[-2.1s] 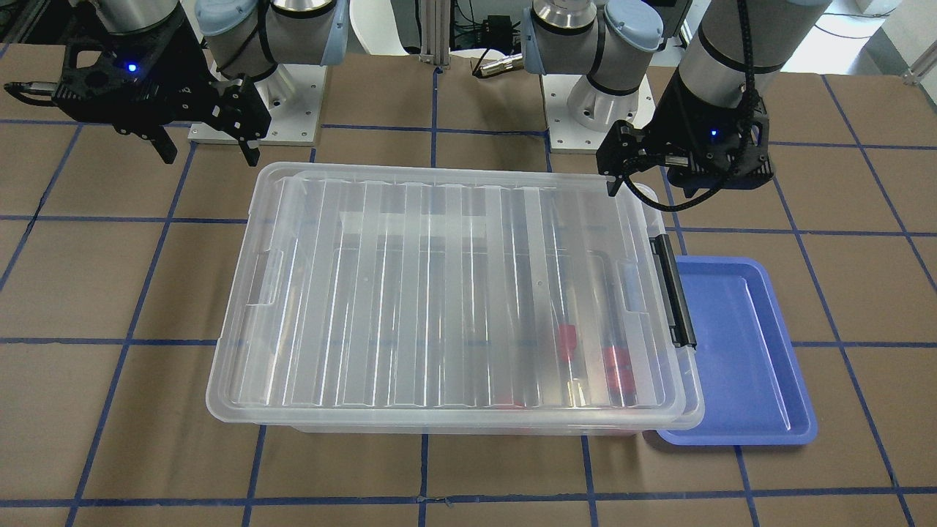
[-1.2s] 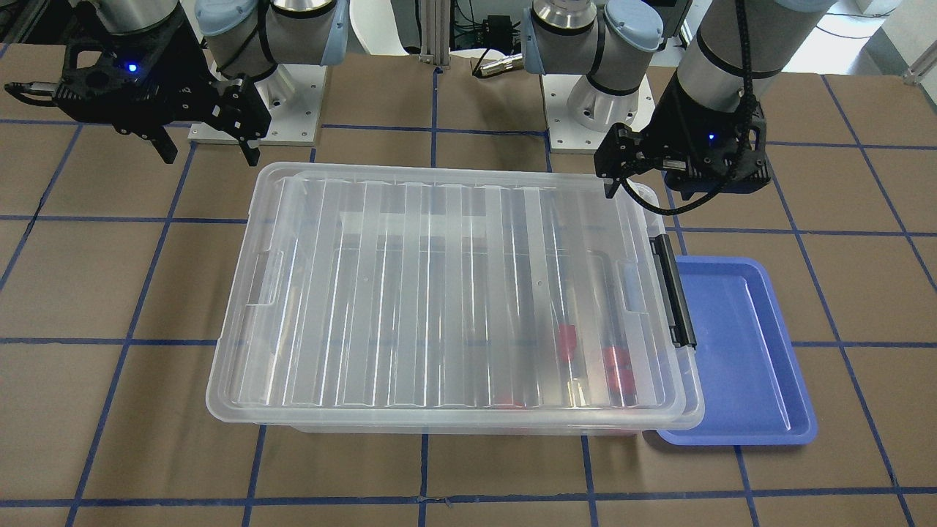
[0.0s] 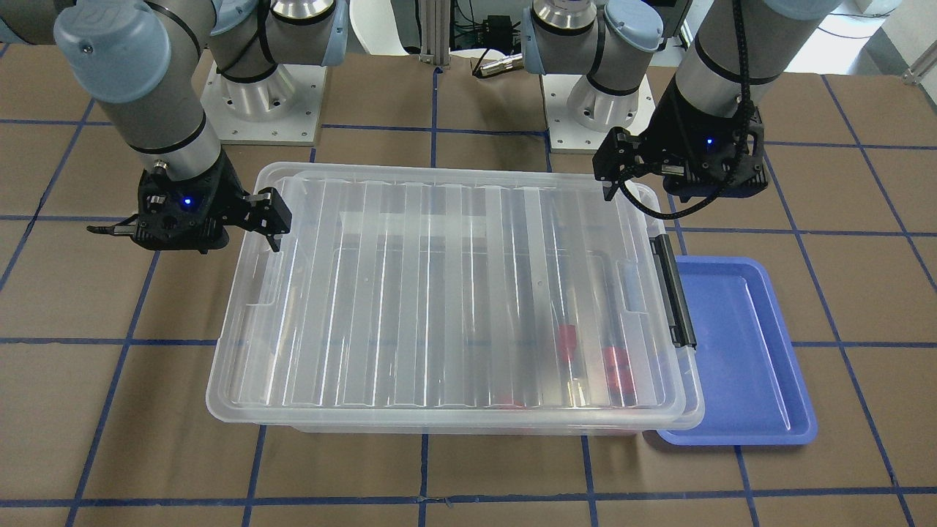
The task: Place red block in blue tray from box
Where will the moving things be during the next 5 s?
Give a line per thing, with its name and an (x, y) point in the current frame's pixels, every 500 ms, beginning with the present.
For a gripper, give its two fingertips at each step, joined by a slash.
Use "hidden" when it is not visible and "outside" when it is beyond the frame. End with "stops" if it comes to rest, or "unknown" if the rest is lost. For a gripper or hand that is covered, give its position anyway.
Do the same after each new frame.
clear plastic box lid: (448, 293) (448, 293) (425, 292) (399, 291) (373, 290) (347, 288) (322, 286) (301, 284) (290, 282) stops
robot's left gripper: (681, 196)/(612, 194) (681, 196)/(612, 194) (681, 197)/(612, 195) (681, 197)/(612, 196) (682, 197)/(613, 196) (681, 203)/(612, 201) (678, 247)/(610, 246) (656, 282)/(595, 282) (631, 304)/(579, 305) (611, 321)/(566, 323) (601, 327)/(557, 329)
robot's right gripper: (275, 246)/(210, 247) (263, 275)/(197, 277) (257, 279)/(192, 283) (215, 282)/(149, 287) (178, 281)/(110, 288) (150, 276)/(81, 286) (122, 271)/(52, 283) (101, 267)/(31, 278) (89, 264)/(19, 275) (88, 263)/(18, 274) (74, 250)/(0, 260)

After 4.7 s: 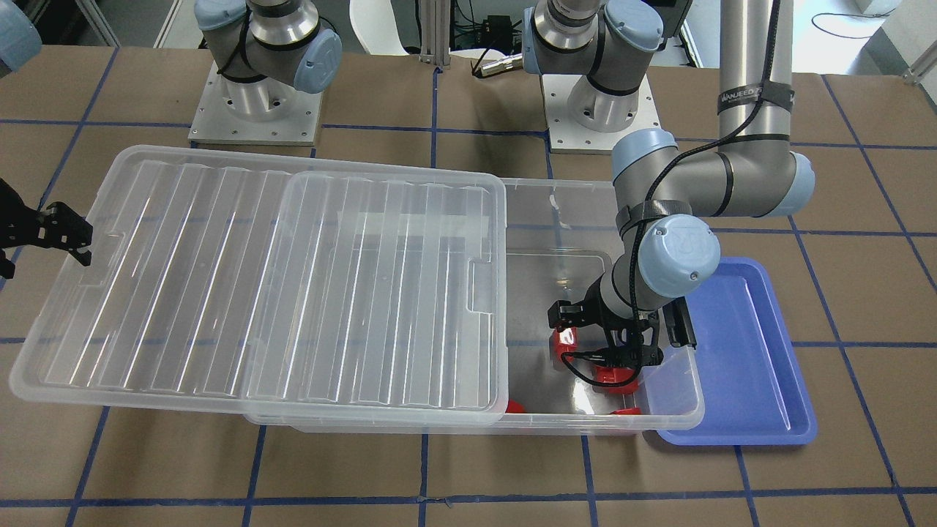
red block: (565, 343) (565, 343) (565, 345) (575, 338) (596, 321) (617, 304) (708, 297) (721, 312) (726, 330) (730, 349) (719, 350)
robot's left gripper: (607, 325)/(562, 327) (593, 329)/(551, 330) (587, 332)/(545, 332) (576, 337)/(558, 337) (589, 332)/(569, 333) (625, 293)/(602, 294) (738, 280)/(714, 283) (806, 288)/(784, 289) (772, 331)/(752, 331) (738, 341)/(720, 341) (733, 339)/(710, 338)
robot's right gripper: (86, 261)/(15, 272) (58, 223)/outside (34, 136)/outside (50, 122)/outside (135, 149)/(58, 143) (218, 198)/(142, 189) (234, 207)/(157, 199) stops

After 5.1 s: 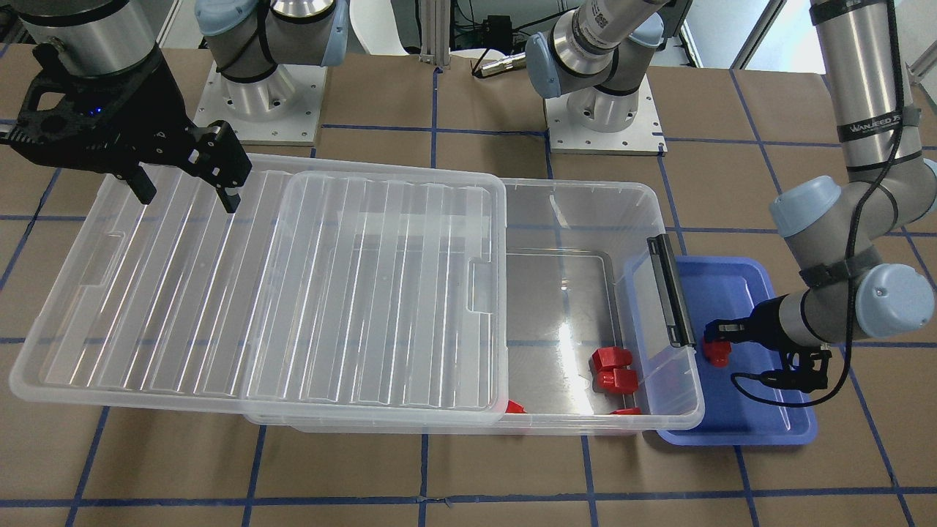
clear plastic box lid: (286, 281) (286, 281) (286, 281) (286, 281) (286, 281) (307, 285) (333, 289) (362, 292) (396, 292) (431, 293) (447, 294)
robot's left gripper: (738, 339)/(706, 338) (761, 336)/(714, 335) (814, 311)/(756, 310) (799, 258)/(730, 254) (735, 218)/(663, 211) (703, 206)/(632, 197) (697, 208)/(627, 200) stops
robot's right gripper: (231, 208)/(154, 199) (187, 208)/(105, 205) (62, 206)/outside (47, 237)/outside (63, 243)/outside (82, 246)/(16, 247) (108, 257)/(46, 256) (147, 263)/(85, 262) (189, 268)/(127, 265) (220, 266)/(157, 267) (235, 267)/(174, 270)

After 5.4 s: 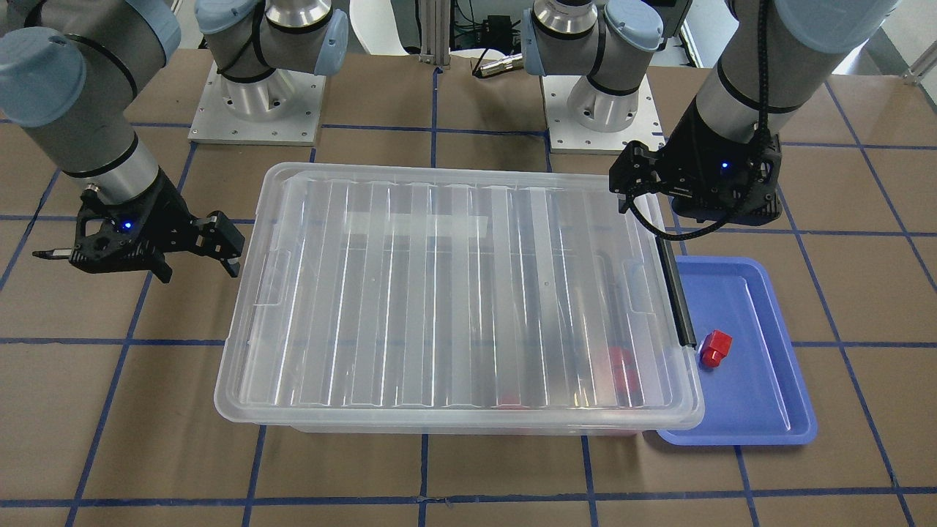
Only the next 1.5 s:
robot's right gripper: (234, 273)/(172, 277) (182, 262)/(109, 262) (157, 188)/(76, 187) (215, 179)/(140, 172)

